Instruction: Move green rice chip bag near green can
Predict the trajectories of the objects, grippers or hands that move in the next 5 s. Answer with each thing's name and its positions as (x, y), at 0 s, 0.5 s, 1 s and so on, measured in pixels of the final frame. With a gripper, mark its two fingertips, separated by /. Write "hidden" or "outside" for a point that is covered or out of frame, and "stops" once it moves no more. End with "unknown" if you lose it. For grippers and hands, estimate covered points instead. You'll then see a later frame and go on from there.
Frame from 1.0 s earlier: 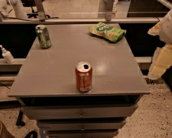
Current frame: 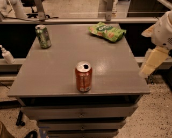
green rice chip bag: (107, 32) (107, 32) (107, 32) (107, 32) (107, 32) (107, 32) (107, 32) (105, 33) (103, 33) (94, 33) (85, 33)
robot gripper: (142, 75)/(142, 34) (130, 64)/(135, 28) (123, 52)/(132, 20) (116, 45)/(129, 19) (111, 41)/(126, 20) (108, 42)/(121, 25) (107, 43)/(118, 27) (107, 39)/(115, 28) (108, 36)/(112, 29) (100, 36)/(104, 27) (92, 36)/(96, 26)

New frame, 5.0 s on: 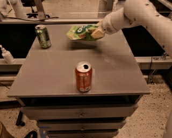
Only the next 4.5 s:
green rice chip bag: (85, 33) (77, 37) (68, 41) (63, 43) stops
green can: (43, 37) (43, 37) (42, 37) (41, 37) (40, 37) (40, 37) stops
robot gripper: (92, 36)/(96, 26) (84, 39)/(88, 30) (77, 43)/(80, 33) (72, 46)/(74, 35) (71, 46)/(74, 36) (71, 47)/(73, 36) (70, 49)/(74, 35) (71, 56)/(80, 27) (76, 53)/(85, 25) (85, 49)/(93, 21)

